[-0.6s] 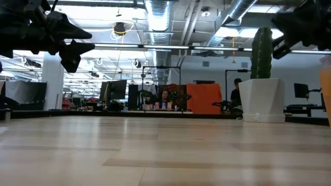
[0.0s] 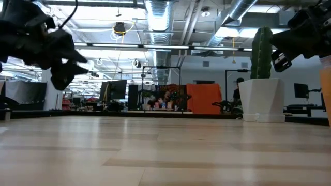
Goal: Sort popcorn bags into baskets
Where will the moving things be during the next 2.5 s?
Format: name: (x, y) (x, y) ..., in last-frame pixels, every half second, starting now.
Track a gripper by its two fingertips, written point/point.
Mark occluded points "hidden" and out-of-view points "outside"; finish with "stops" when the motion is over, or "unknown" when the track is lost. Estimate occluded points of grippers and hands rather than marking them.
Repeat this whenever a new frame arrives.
robot's left gripper: (90, 69)/(89, 61) (88, 77)/(87, 69) stops

